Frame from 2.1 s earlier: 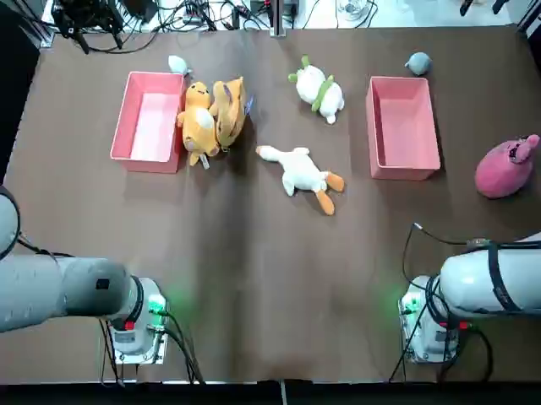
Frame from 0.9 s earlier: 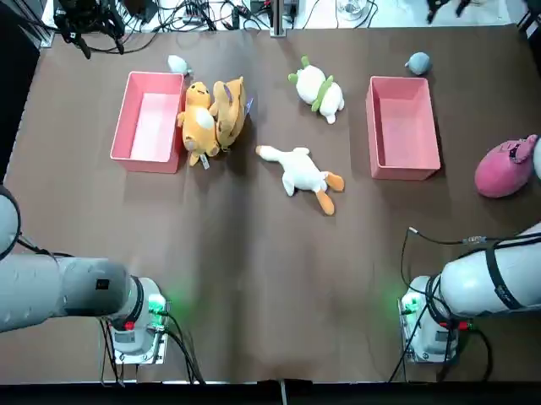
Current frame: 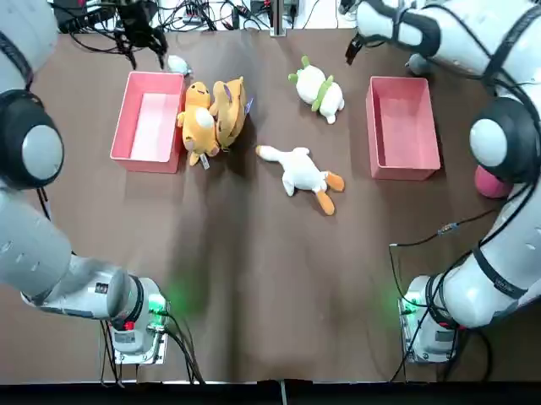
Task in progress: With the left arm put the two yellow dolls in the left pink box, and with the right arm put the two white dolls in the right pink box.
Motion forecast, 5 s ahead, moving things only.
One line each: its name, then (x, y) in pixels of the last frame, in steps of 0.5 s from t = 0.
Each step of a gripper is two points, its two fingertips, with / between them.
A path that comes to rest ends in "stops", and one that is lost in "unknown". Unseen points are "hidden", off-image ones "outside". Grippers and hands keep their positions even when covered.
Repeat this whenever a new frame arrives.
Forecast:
yellow plush with long ears: (229, 113) (229, 113) (229, 114) (229, 115) (230, 118) (220, 114) (210, 108) (188, 92) (151, 81) (136, 94) (142, 118)
white plush with green scarf: (319, 89) (319, 89) (318, 90) (318, 90) (318, 90) (344, 69) (377, 64) (407, 101) (408, 126) (407, 134) (408, 134)
left gripper: (135, 69)/(162, 68) (180, 72)/(204, 70) (202, 87)/(225, 85) (222, 103)/(244, 101) (227, 106)/(240, 110) (219, 102)/(229, 105) (211, 97)/(219, 99) (196, 80)/(203, 83) (160, 67)/(167, 71) (140, 79)/(148, 82) (146, 95)/(157, 96)
right gripper: (349, 65)/(364, 46) (324, 83)/(338, 65) (320, 94)/(334, 74) (319, 104)/(332, 83) (320, 100)/(329, 88) (347, 76)/(356, 64) (383, 67)/(391, 57) (416, 103)/(424, 94) (417, 128)/(426, 120) (412, 137)/(424, 128) (411, 134)/(426, 119)

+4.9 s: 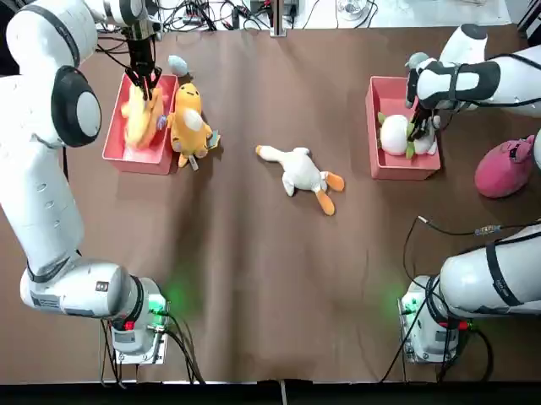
yellow plush with long ears: (143, 116) (139, 122) (139, 122) (140, 122) (140, 122) (140, 122) (139, 123) stops
yellow plush with white belly: (189, 124) (189, 124) (189, 124) (189, 129) (189, 131) (188, 129) (170, 104) (161, 105) (153, 109) (146, 114) (146, 111)
white plush goose: (302, 173) (302, 173) (302, 173) (302, 173) (302, 173) (302, 173) (303, 171) (335, 148) (373, 123) (408, 99) (407, 108)
left gripper: (145, 99)/(151, 99) (152, 88)/(173, 89) (181, 102)/(202, 102) (182, 114)/(201, 113) (185, 114)/(194, 113) (185, 112)/(192, 111) (167, 82)/(174, 82) (159, 84)/(167, 84) (153, 91)/(161, 91) (148, 98)/(157, 98) (136, 81)/(157, 86)
right gripper: (409, 141)/(424, 127) (412, 116)/(426, 98) (371, 119)/(385, 99) (318, 151)/(330, 130) (296, 173)/(309, 153) (295, 178)/(307, 159) (297, 171)/(305, 161) (330, 145)/(337, 136) (367, 116)/(374, 108) (402, 90)/(409, 82) (397, 101)/(404, 93)

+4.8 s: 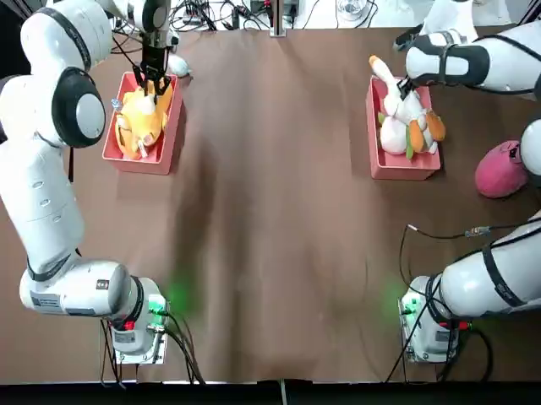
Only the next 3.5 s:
left gripper: (145, 96)/(161, 98) (123, 60)/(151, 69) (98, 42)/(128, 40) (91, 41)/(123, 38) (83, 40)/(117, 35) (74, 38)/(110, 32) (82, 41)/(117, 34) (82, 44)/(117, 35)
right gripper: (400, 98)/(407, 89) (392, 106)/(400, 97) (386, 108)/(399, 93) (412, 74)/(429, 61) (437, 40)/(460, 30) (462, 9)/(491, 0) (468, 12)/(503, 7) (465, 5)/(499, 0)

